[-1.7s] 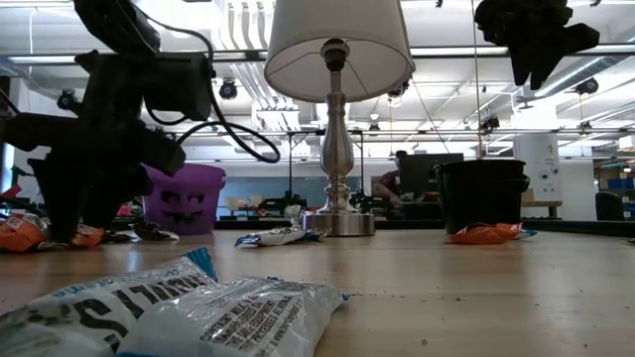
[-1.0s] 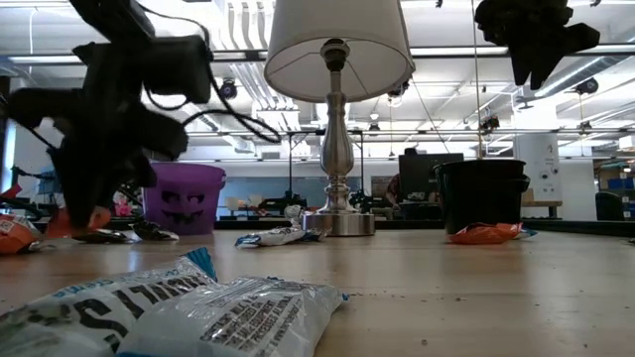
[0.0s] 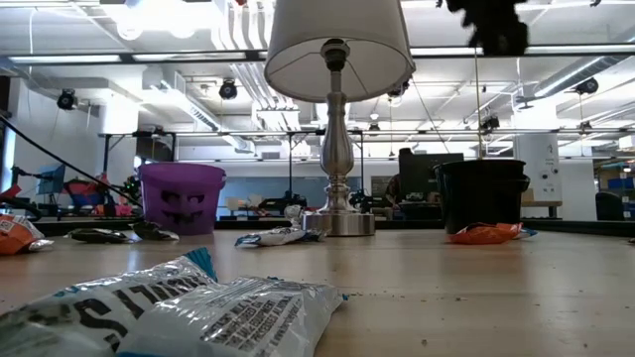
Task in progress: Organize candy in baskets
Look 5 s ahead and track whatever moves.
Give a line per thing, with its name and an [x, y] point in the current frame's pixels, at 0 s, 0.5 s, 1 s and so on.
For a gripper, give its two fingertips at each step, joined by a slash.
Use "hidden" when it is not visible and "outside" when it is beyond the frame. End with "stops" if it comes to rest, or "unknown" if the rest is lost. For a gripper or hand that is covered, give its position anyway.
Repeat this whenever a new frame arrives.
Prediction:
robot's right gripper: [465, 29]/[469, 46] outside outside outside outside outside outside outside outside outside outside

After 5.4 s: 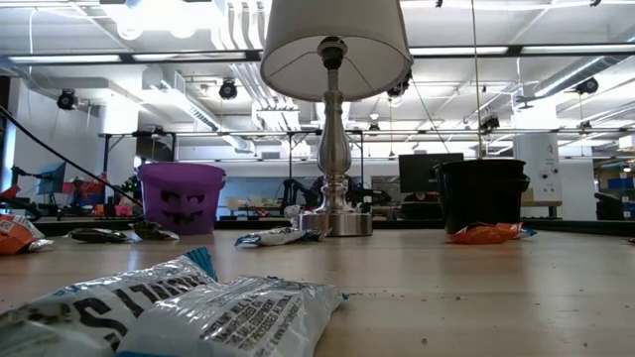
small orange candy packet: hidden hidden [438, 12] [447, 32] [461, 65] [473, 94] [471, 96] hidden hidden hidden hidden
robot's left gripper: outside outside outside [243, 23]/[234, 3] [235, 30]/[226, 11] [236, 37]/[230, 20] [221, 57]/[215, 42] [219, 58]/[213, 44] [179, 82]/[174, 64] [103, 133]/[89, 120] [97, 162]/[67, 151]
robot's right gripper: outside outside [435, 10]/[435, 11] [463, 42]/[463, 42] [479, 74]/[479, 74] [485, 98]/[485, 99] stops

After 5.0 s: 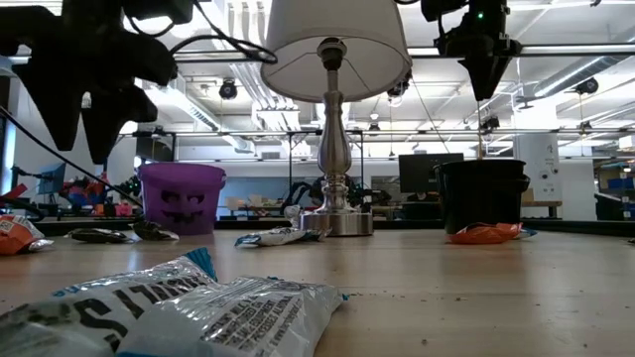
orange candy packet with white label: [13, 234] [13, 234] [13, 234] [10, 233] [10, 235] [32, 220] [78, 169] [85, 161] [63, 194] [46, 221] [44, 225]
brown Hershey's chocolate bar: [16, 245] [16, 245] [16, 245] [13, 245] [9, 245] [25, 235] [64, 188] [68, 182] [43, 218] [38, 243] [38, 244]
robot's left gripper: [97, 162]/[67, 151] [62, 189]/[18, 176] [40, 210]/outside [42, 224]/outside [26, 238]/outside [21, 242]/[19, 242] [74, 179]/[74, 179] [100, 161]/[100, 161] [59, 208]/[59, 208] [61, 207]/[50, 205] [48, 219]/[39, 217]
robot's right gripper: [481, 101]/[487, 99] [481, 101]/[488, 99] [481, 101]/[488, 99] [480, 101]/[487, 99] [480, 101]/[487, 99] [480, 101]/[487, 99] [475, 77]/[483, 78] [478, 52]/[485, 54] stops

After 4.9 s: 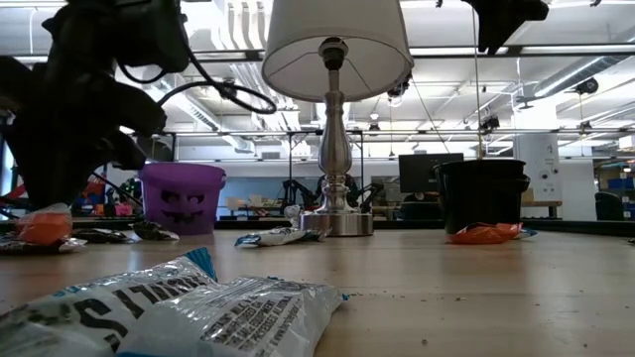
orange candy packet with white label: [44, 225] [46, 224] [68, 194] [126, 117] [164, 79] [193, 43] [210, 14] [220, 2] [239, 0] hidden [249, 0]
robot's left gripper: [51, 215]/[42, 213] [45, 219]/[44, 219] [69, 189]/[69, 189] [123, 117]/[123, 117] [161, 80]/[161, 80] [190, 44]/[190, 44] [206, 9]/[206, 9] outside outside outside outside
robot's right gripper: [482, 52]/[489, 55] [482, 52]/[489, 55] [482, 51]/[488, 54] [475, 28]/[480, 38] outside/[477, 3] outside outside outside outside outside outside

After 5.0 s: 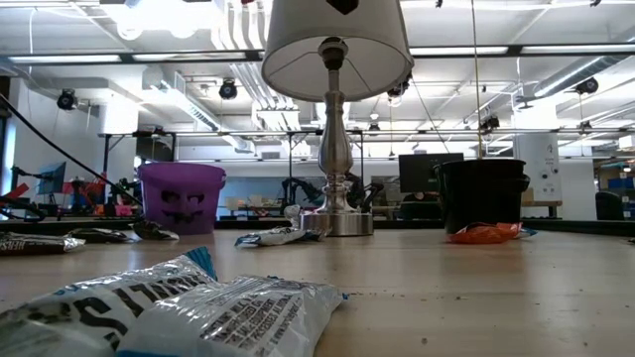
orange candy packet with white label: [249, 0] [249, 0] [319, 2] [444, 42] [470, 33] [483, 81] [474, 131] [478, 140] [473, 136] [475, 136] hidden
robot's left gripper: outside outside outside outside [244, 17]/[236, 5] [239, 38]/[235, 32] [213, 57]/[211, 53] [202, 62]/[201, 60] [184, 67]/[182, 63] [177, 67]/[174, 61] [162, 69]/[159, 63]
robot's right gripper: outside outside outside [443, 44]/[443, 45] [468, 29]/[468, 29] [472, 84]/[473, 84] [469, 132]/[470, 132] [475, 144]/[475, 144] [468, 135]/[468, 135] [471, 136]/[471, 136] [478, 137]/[483, 138]

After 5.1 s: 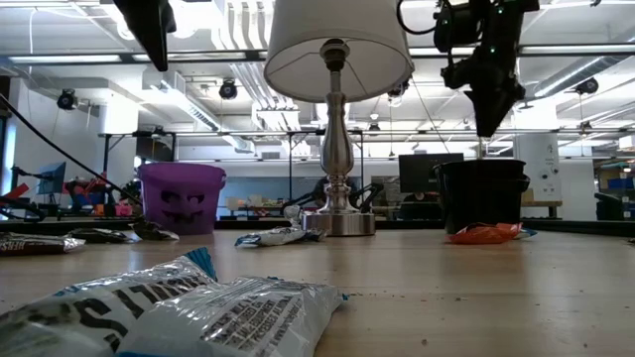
robot's left gripper: [162, 69]/[159, 63] [140, 73]/[136, 68] [126, 110]/[122, 106] [119, 120]/[115, 116] [119, 110]/[115, 105] stops
robot's right gripper: [481, 137]/[487, 137] [540, 115]/[547, 117] [552, 109]/[564, 112] [572, 125]/[586, 132] [601, 135]/[623, 145] [603, 160]/[625, 168] [614, 166]/[623, 176] [617, 193]/[633, 201] outside outside outside

